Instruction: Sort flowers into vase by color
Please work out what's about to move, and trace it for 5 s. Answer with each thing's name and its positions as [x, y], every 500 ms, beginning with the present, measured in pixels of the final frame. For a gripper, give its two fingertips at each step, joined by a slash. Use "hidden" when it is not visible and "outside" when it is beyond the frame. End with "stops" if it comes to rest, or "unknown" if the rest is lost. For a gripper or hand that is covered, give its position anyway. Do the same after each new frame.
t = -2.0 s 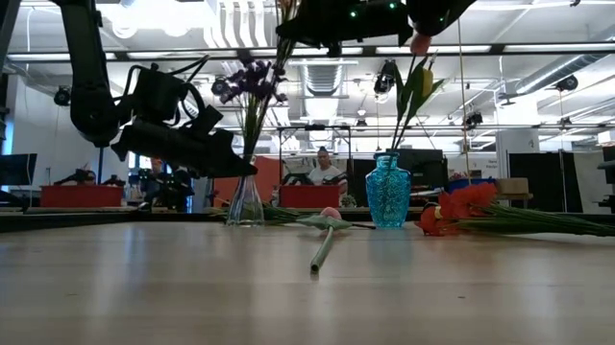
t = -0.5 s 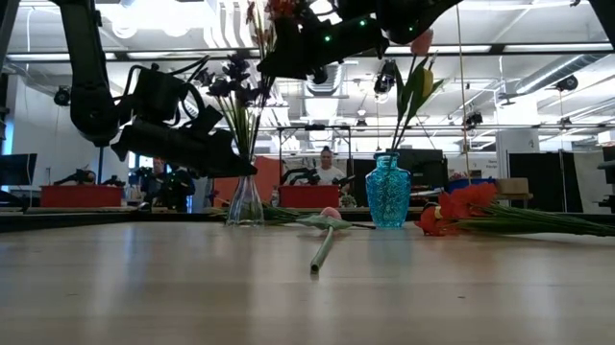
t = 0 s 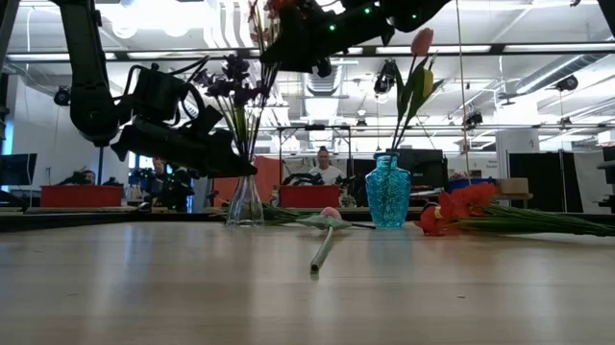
coral-red flower sprig: [268, 59] [269, 59] [265, 71] [257, 94] [256, 96] [255, 97] [254, 99] [254, 99] [255, 99] stops
robot's right gripper: [260, 59]/[270, 66] [265, 63]/[266, 63] [259, 73]/[260, 73] [250, 103]/[251, 103] [246, 113]/[246, 113] [251, 95]/[258, 98] [257, 92]/[257, 92] [253, 98]/[254, 99] [251, 103]/[252, 103] [253, 110]/[259, 112] [262, 95]/[273, 101]

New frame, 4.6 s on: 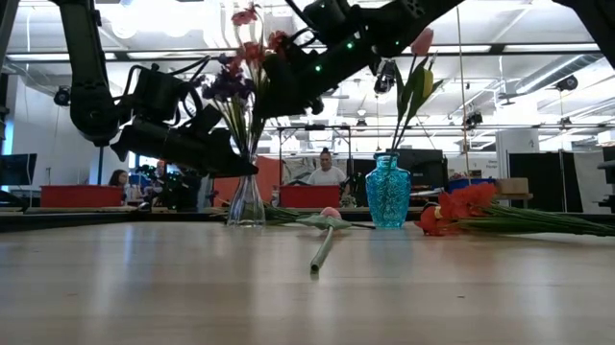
pink tulip: [325, 232] [325, 232] [325, 232] [325, 232] [325, 232] [326, 228] [327, 225] [327, 151] [327, 59] [341, 34] [371, 50]
robot's left gripper: [253, 173]/[256, 173] [250, 178]/[256, 176] [246, 172]/[254, 169] [210, 172]/[214, 169] [192, 139]/[192, 130] [192, 124]/[186, 109] [187, 136]/[180, 119] [191, 123]/[182, 104] [207, 92]/[192, 68] [208, 99]/[194, 75] [217, 72]/[202, 50]
robot's right gripper: [254, 112]/[262, 114] [266, 91]/[278, 97] [285, 77]/[297, 88] [324, 80]/[340, 96] [317, 50]/[339, 80] [319, 183]/[349, 193] [317, 237]/[336, 239] [331, 226]/[332, 226] [320, 56]/[320, 57] [335, 14]/[335, 14] [371, 42]/[371, 42]

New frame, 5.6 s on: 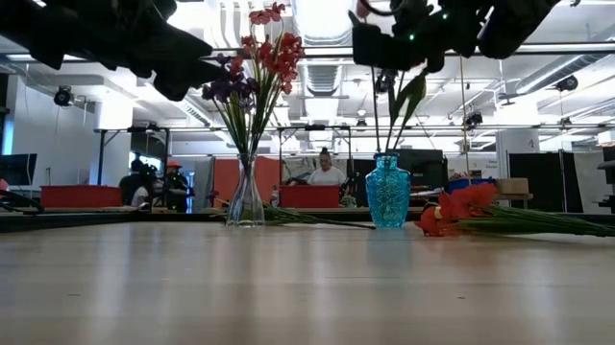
pink tulip: [373, 80] [371, 99] [370, 123] stops
red flower bunch: [507, 215] [507, 215] [507, 215] [507, 215] [507, 215] [507, 215] [507, 215] [493, 192] [456, 135] [393, 57] [331, 16]
robot's left gripper: [222, 71]/[210, 52] [221, 75]/[209, 56] [221, 75]/[209, 56] [219, 86]/[210, 69] [218, 97]/[210, 81] [218, 98]/[210, 82] [217, 98]/[209, 83] [217, 98]/[209, 83] [212, 118]/[210, 108] [217, 132]/[218, 127] [227, 137]/[233, 133]
robot's right gripper: [367, 63]/[368, 63] [364, 74]/[370, 74] [358, 62]/[374, 63] [345, 71]/[361, 77] [410, 128]/[424, 145] [516, 177]/[536, 176] [537, 232]/[555, 220] [537, 240]/[546, 233] [503, 185]/[504, 185] [371, 48]/[371, 49] [325, 18]/[325, 18]

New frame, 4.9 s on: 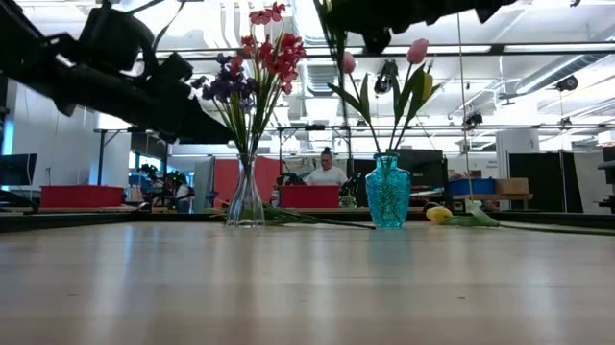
red flower bunch: [333, 17] [321, 11] [300, 42] [279, 50] [269, 50] [268, 55] [267, 64] [266, 75] [262, 90] [257, 106] [255, 117]
robot's left gripper: [228, 138]/[234, 135] [223, 158]/[231, 156] [240, 175]/[249, 172] [247, 178]/[255, 176] [250, 178]/[255, 177] [250, 180]/[254, 179] stops
robot's right gripper: [327, 19]/[327, 19] [318, 6]/[318, 6] [295, 34]/[295, 34] [274, 39]/[274, 39] [262, 38]/[262, 38] [262, 42]/[262, 42] [262, 52]/[262, 52] [266, 65]/[266, 65] [260, 78]/[260, 78] [250, 115]/[250, 115] [252, 121]/[252, 122]

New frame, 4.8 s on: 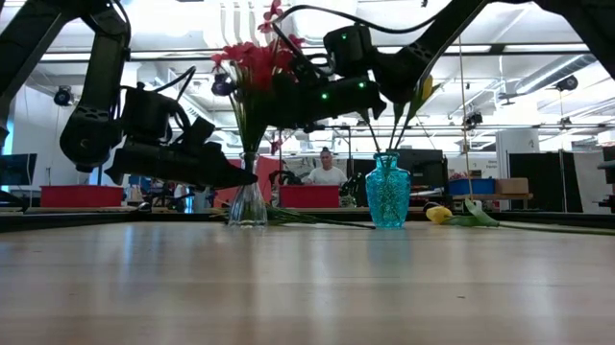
robot's left gripper: [252, 182]/[255, 182] [252, 183]/[255, 182] [252, 183]/[255, 182] [252, 183]/[254, 182] [251, 183]/[254, 182] [249, 187]/[254, 185] [232, 170]/[237, 166] [217, 138]/[219, 131] [218, 137]/[218, 130] [218, 136]/[219, 128] [221, 124]/[219, 116]
robot's right gripper: [250, 120]/[250, 120] [249, 105]/[254, 107] [248, 101]/[252, 103] [253, 92]/[258, 95] [268, 63]/[278, 75] [297, 44]/[306, 63] [327, 75]/[335, 93] [474, 148]/[491, 154] [497, 209]/[523, 207] [499, 233]/[515, 229] [502, 234]/[502, 234]

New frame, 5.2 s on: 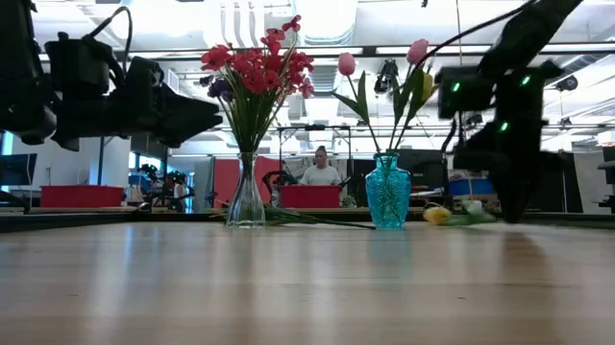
yellow tulip: [503, 218] [510, 186] [479, 110] [422, 23] [354, 38] [353, 37] [353, 37] [353, 36] [341, 19] hidden [352, 28]
robot's left gripper: [222, 118]/[219, 109] [241, 80]/[232, 67] [262, 41]/[249, 25] [292, 35]/[280, 18] [306, 55]/[298, 36] [275, 70]/[266, 52] [237, 74]/[229, 56] [220, 43]/[210, 24] outside outside outside
robot's right gripper: [510, 224]/[510, 224] [530, 178]/[530, 178] [510, 92]/[510, 92] outside outside outside outside outside outside outside [347, 23]/[347, 23]

